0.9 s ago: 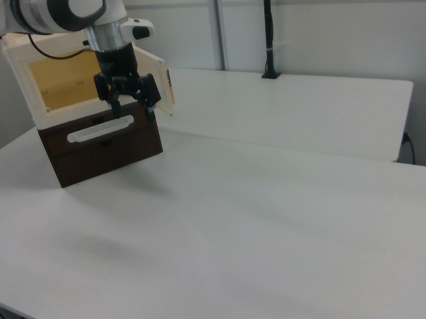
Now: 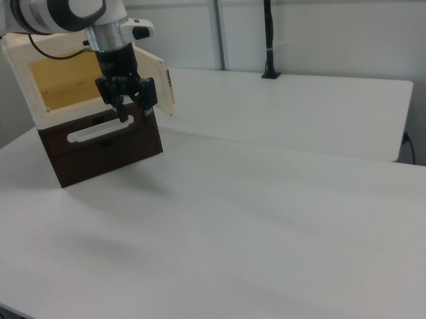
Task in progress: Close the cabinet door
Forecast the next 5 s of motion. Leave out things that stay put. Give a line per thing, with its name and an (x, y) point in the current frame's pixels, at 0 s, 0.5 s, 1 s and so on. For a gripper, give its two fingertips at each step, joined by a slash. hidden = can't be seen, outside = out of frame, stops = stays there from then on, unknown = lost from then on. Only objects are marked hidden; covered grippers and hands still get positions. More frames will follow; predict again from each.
cream cabinet door with orange handle: (146, 76) (146, 76) (146, 76) (145, 77) (138, 80) (114, 82) (95, 81) (87, 79) (83, 78) (82, 77) (81, 76)
gripper: (149, 123)/(126, 121) (144, 115)/(143, 115) (162, 72)/(162, 72) (178, 41)/(178, 41) (172, 54)/(172, 54) (113, 65)/(112, 65) (99, 67)/(99, 66) (68, 83)/(68, 83) (65, 75)/(65, 75) (75, 81)/(75, 81) (126, 107)/(126, 107)

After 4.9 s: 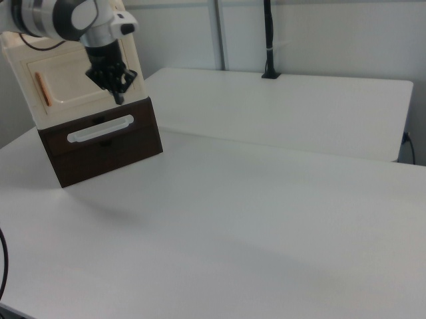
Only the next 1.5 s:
gripper: (120, 102)/(120, 102) (144, 125)/(144, 125) (155, 125)/(141, 123) (162, 122)/(132, 120)

